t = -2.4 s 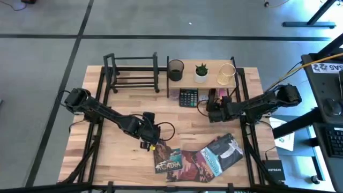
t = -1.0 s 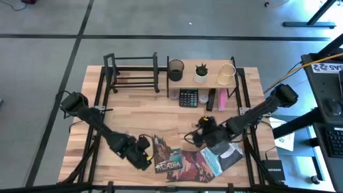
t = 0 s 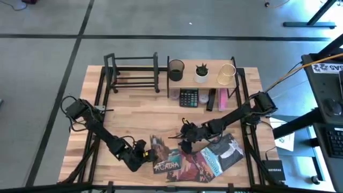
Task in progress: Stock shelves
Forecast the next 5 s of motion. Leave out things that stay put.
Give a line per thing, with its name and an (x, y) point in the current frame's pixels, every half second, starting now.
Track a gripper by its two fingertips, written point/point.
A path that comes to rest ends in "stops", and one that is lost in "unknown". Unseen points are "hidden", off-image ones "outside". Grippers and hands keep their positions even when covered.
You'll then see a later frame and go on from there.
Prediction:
Acadia book: (166, 153) (163, 150) (160, 150) (159, 150) (157, 152) (156, 153) (155, 151) (145, 109) (134, 71) (120, 63) (116, 63)
left gripper: (158, 156)/(157, 159) (162, 148)/(161, 151) (159, 148)/(158, 151) (157, 149)/(156, 152) (155, 152)/(154, 155) (151, 156)/(149, 159) (147, 153)/(146, 156) (139, 119)/(140, 122) (131, 81)/(134, 82) (119, 69)/(122, 69) (116, 66)/(119, 67)

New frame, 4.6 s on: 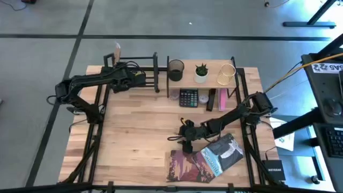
left gripper: (116, 68)/(120, 68) (115, 66)/(119, 67) (115, 65)/(118, 66) (115, 64)/(118, 65) (115, 64)/(119, 65) (114, 63)/(119, 65) (112, 62)/(120, 65) (108, 67)/(119, 72) (112, 78)/(123, 84) (135, 111)/(140, 121) (154, 138)/(153, 148)
right gripper: (186, 153)/(189, 153) (186, 153)/(189, 153) (186, 153)/(189, 153) (186, 153)/(189, 153) (186, 153)/(189, 153) (186, 153)/(189, 153) (186, 153)/(189, 153) (186, 153)/(189, 153) (185, 153)/(188, 153) (186, 153)/(188, 155) (212, 152)/(214, 155)

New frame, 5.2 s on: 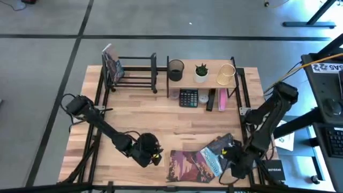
dark book with light blue band: (222, 154) (211, 155) (193, 152) (192, 151) (190, 150) (184, 147) (176, 143) (168, 139) (162, 136) (162, 136) (164, 133)
red and purple illustrated book: (189, 166) (187, 165) (183, 161) (182, 161) stops
red and purple illustrated book: (213, 159) (210, 159) (204, 160) (203, 159) (200, 159) (194, 157) (188, 154) (182, 150) (177, 147) stops
left gripper: (162, 149)/(159, 159) (157, 154)/(157, 164) (162, 151)/(161, 162) (161, 148)/(161, 159) (163, 152)/(162, 160) (163, 154)/(161, 160) (158, 150)/(156, 158) (152, 146)/(151, 157) (148, 144)/(148, 154) (150, 145)/(148, 150) (159, 141)/(158, 144)
right gripper: (223, 152)/(224, 154) (205, 157)/(207, 160) (185, 155)/(186, 158) (207, 157)/(208, 159) (215, 155)/(215, 158) (210, 155)/(210, 158) (205, 154)/(206, 156) (200, 152)/(201, 155) (196, 151)/(197, 153) stops

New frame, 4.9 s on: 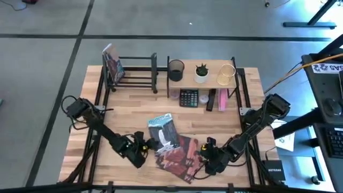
dark book with light blue band: (163, 134) (167, 130) (167, 124) (160, 96) (139, 64) (124, 55) (117, 61) (117, 65) (118, 67) (119, 67) (121, 66)
left gripper: (159, 142)/(158, 145) (160, 137)/(160, 140) (159, 133)/(159, 137) (150, 111)/(152, 114) (132, 81)/(135, 83) (122, 70)/(125, 71) (119, 73)/(122, 74) (118, 75)/(121, 76) (118, 76)/(122, 77) (117, 77)/(124, 77) (116, 78)/(128, 78)

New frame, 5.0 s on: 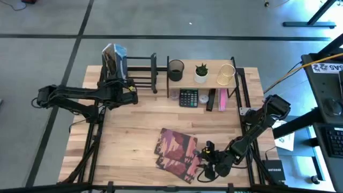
left gripper: (116, 78)/(128, 78) (115, 79)/(128, 79) (115, 79)/(128, 79) (115, 79)/(128, 79) (114, 75)/(127, 73) (110, 72)/(118, 76) (111, 70)/(120, 76) (112, 67)/(123, 76) (113, 66)/(124, 73) (116, 66)/(124, 71) (119, 66)/(122, 68)

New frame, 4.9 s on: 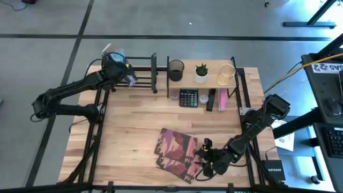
dark book with light blue band: (123, 69) (118, 60) (118, 67) (119, 67) (120, 68) (119, 66) (118, 64) (117, 65) (119, 66) (118, 65) (115, 62)

